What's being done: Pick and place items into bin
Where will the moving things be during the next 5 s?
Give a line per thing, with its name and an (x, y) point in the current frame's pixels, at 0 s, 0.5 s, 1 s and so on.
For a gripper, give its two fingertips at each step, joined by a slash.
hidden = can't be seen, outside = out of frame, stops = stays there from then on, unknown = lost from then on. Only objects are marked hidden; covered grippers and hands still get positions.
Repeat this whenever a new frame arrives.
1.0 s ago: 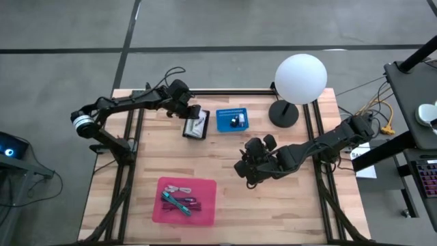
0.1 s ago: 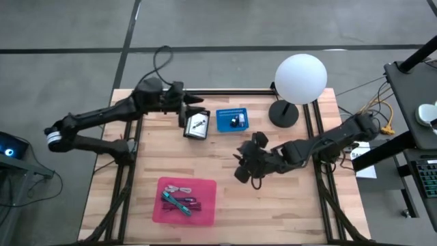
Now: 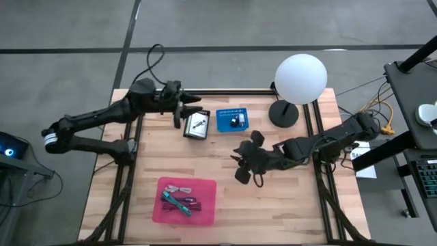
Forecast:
robot's left gripper: (202, 99)/(203, 107) (195, 104)/(195, 107) (184, 109)/(184, 110) (178, 122)/(178, 122) (173, 123)/(173, 123) (179, 140)/(179, 140) (173, 142)/(173, 142) (171, 140)/(171, 140) (171, 142)/(171, 142) (173, 146)/(173, 146) (174, 147)/(174, 147)
robot's right gripper: (232, 155)/(234, 151) (219, 140)/(219, 140) (249, 138)/(249, 138) (272, 144)/(272, 144) (279, 140)/(279, 140) (279, 141)/(279, 141) (279, 144)/(279, 144) (278, 148)/(278, 148) (277, 143)/(277, 143) stops

